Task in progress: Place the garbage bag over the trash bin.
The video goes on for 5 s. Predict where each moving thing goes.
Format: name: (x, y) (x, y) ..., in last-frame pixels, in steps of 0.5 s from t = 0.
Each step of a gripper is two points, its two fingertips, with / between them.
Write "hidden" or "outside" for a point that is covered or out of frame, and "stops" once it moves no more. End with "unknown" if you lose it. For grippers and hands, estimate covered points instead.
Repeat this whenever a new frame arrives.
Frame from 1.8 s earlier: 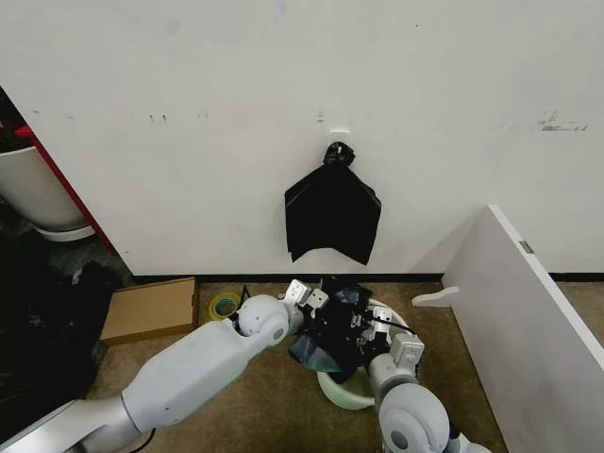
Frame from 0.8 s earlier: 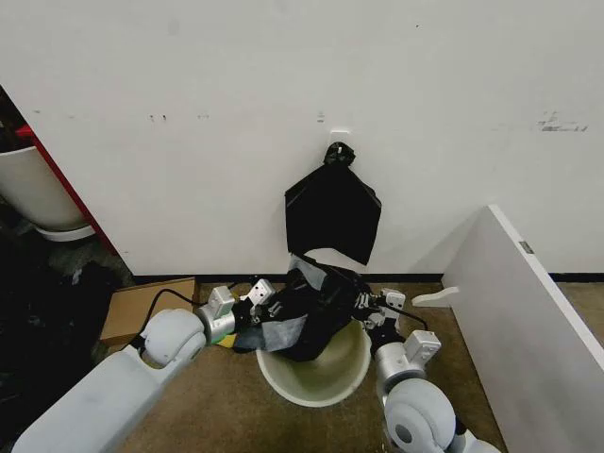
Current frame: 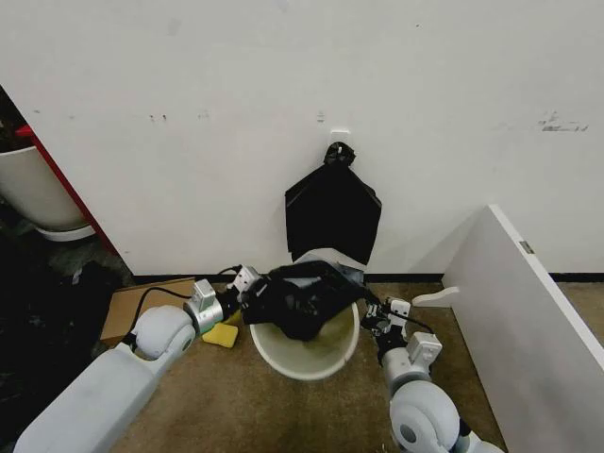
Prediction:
black garbage bag: (304, 298) (305, 282) (302, 273) (308, 284) (313, 296) (313, 297) (312, 295) (311, 293) (313, 290) (312, 278) (305, 284)
white round trash bin: (305, 326) (304, 306) (300, 293) (306, 305) (312, 317) (314, 312) (314, 301) (314, 291) (318, 287) (314, 277) (308, 279)
robot's left gripper: (281, 274)/(281, 274) (279, 259)/(280, 260) (270, 256)/(271, 256) (279, 275)/(280, 275) (284, 279)/(285, 280) (286, 279)/(286, 279) (286, 279)/(286, 279) (278, 263)/(278, 263) (279, 261)/(279, 261) (275, 263)/(276, 263) (267, 258)/(267, 258)
robot's right gripper: (366, 293)/(366, 293) (361, 302)/(360, 302) (373, 309)/(353, 309) (356, 305)/(318, 325) (343, 299)/(323, 322) (331, 298)/(322, 313) (321, 307)/(321, 308) (314, 353)/(314, 353) (314, 352)/(314, 352) (345, 317)/(345, 317) (363, 314)/(360, 317)

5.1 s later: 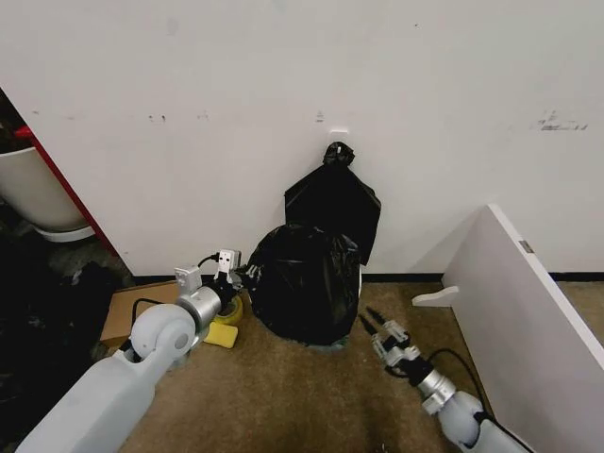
black garbage bag: (304, 286) (291, 296) (279, 306) (276, 310) (279, 308) (281, 307) (282, 306) (282, 305) (282, 304) (283, 302) (286, 299)
white round trash bin: (307, 280) (295, 289) (283, 298) (281, 300) (285, 297) (288, 295) (288, 295) (289, 294) (289, 293) (289, 291) (293, 290)
robot's left gripper: (266, 259)/(267, 259) (256, 263)/(256, 263) (252, 273)/(253, 273) (245, 271)/(246, 271) (252, 268)/(252, 269) (251, 267)/(252, 267) (251, 265)/(251, 265) stops
robot's right gripper: (366, 313)/(361, 318) (404, 292)/(380, 305) (382, 295)/(354, 285) (347, 306)/(322, 294) (341, 301)/(324, 290) (332, 293)/(327, 290) (330, 291)/(330, 291) (337, 293)/(326, 283) (333, 294)/(321, 283) (328, 285)/(327, 285) (338, 277)/(338, 277)

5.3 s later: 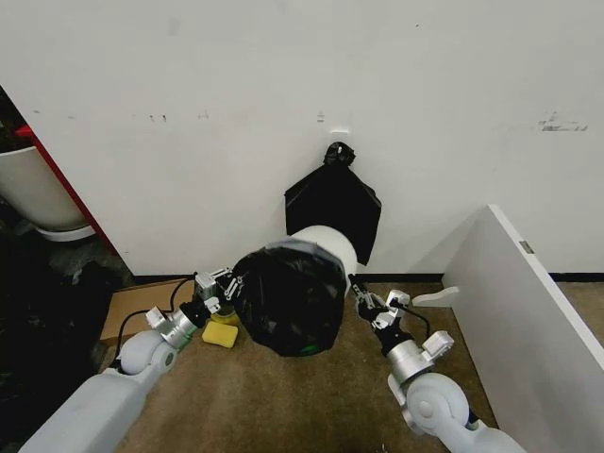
black garbage bag: (290, 297) (301, 297) (323, 305) (341, 314) (348, 318) (351, 323) (352, 327) (352, 331) (352, 334) (353, 333) (350, 330)
white round trash bin: (296, 290) (305, 295) (324, 304) (341, 313) (348, 318) (351, 321) (352, 322) (353, 321) (353, 318) stops
robot's left gripper: (255, 260)/(255, 260) (265, 263)/(266, 263) (287, 280)/(288, 280) (301, 282)/(301, 283) (307, 284)/(307, 284) (310, 286)/(310, 286) (308, 285)/(309, 286) (310, 284)/(310, 285) (311, 280)/(312, 280) (308, 279)/(309, 279) (313, 285)/(314, 285)
robot's right gripper: (349, 277)/(349, 277) (373, 269)/(371, 268) (357, 286)/(341, 286) (333, 318)/(333, 318) (334, 315)/(334, 315) (360, 306)/(360, 306) (371, 302)/(371, 302) (358, 318)/(358, 318) (352, 332)/(352, 332) (353, 312)/(353, 312) (358, 296)/(358, 296)

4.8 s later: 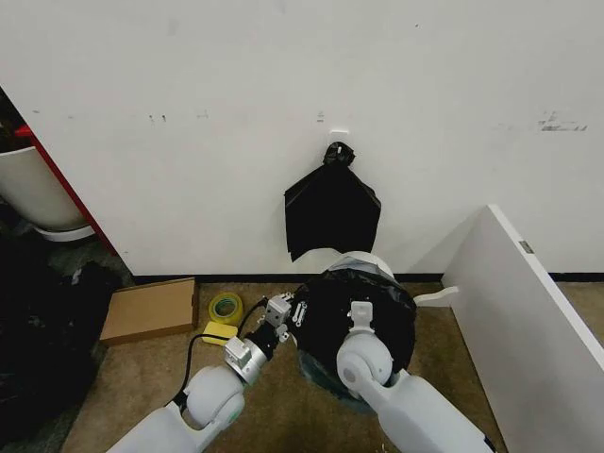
black garbage bag: (354, 332) (343, 326) (331, 309) (320, 294) (311, 284) (308, 287) (314, 283) (309, 274) (293, 265) stops
white round trash bin: (355, 319) (344, 310) (331, 301) (320, 288) (310, 279) (308, 283) (314, 278) (309, 269) (293, 260) stops
robot's left gripper: (313, 284)/(313, 284) (301, 276)/(302, 276) (290, 269)/(290, 269) (271, 263)/(271, 264) (266, 264)/(266, 264) (263, 272)/(264, 272) (267, 269)/(267, 269) (261, 266)/(261, 266) (247, 260)/(247, 259) stops
robot's right gripper: (355, 300)/(355, 300) (361, 298)/(361, 298) (328, 289)/(312, 288) (327, 289)/(295, 285) (351, 313)/(320, 297) (362, 292)/(326, 286) (386, 298)/(349, 292) (364, 311)/(335, 294) (361, 310)/(339, 293) (342, 310)/(335, 304) (339, 311)/(339, 311)

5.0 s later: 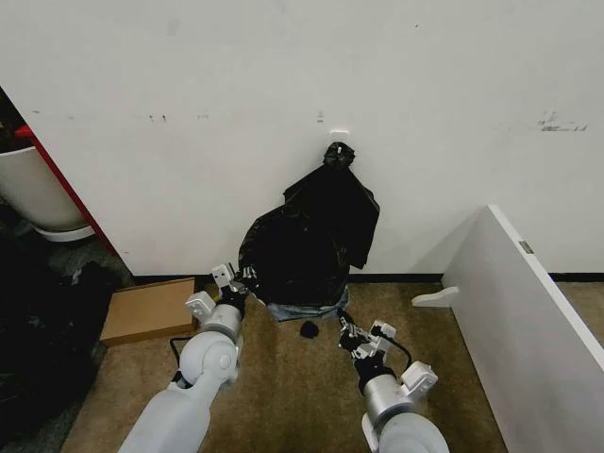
black garbage bag: (294, 264) (307, 267) (304, 272) (298, 296) (314, 333) (313, 343) stops
white round trash bin: (294, 260) (307, 266) (304, 270) (298, 295) (314, 333) (312, 346) stops
robot's left gripper: (250, 258)/(251, 258) (266, 263)/(266, 263) (263, 267)/(263, 267) (257, 282)/(257, 282) (273, 320)/(274, 320) (266, 332)/(277, 330) (226, 312)/(260, 309) (214, 255)/(258, 256) (207, 263)/(254, 262) (205, 270)/(252, 269) (209, 270)/(255, 270)
robot's right gripper: (339, 311)/(339, 311) (350, 303)/(350, 303) (370, 292)/(366, 293) (425, 270)/(402, 266) (420, 262)/(380, 261) (419, 265)/(379, 263) (431, 263)/(392, 259) (474, 261)/(429, 261) (495, 280)/(446, 277) (486, 278)/(437, 276) (487, 274)/(438, 272)

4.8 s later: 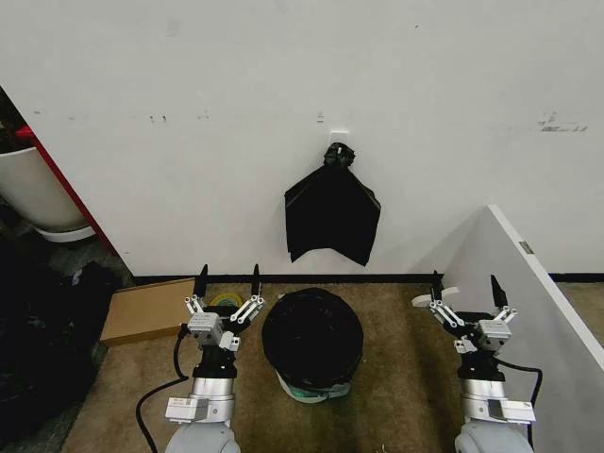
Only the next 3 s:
robot's right gripper: (487, 277)/(438, 275) (484, 271)/(435, 269) (480, 268)/(432, 267) (474, 266)/(426, 268) (468, 265)/(421, 269) stops

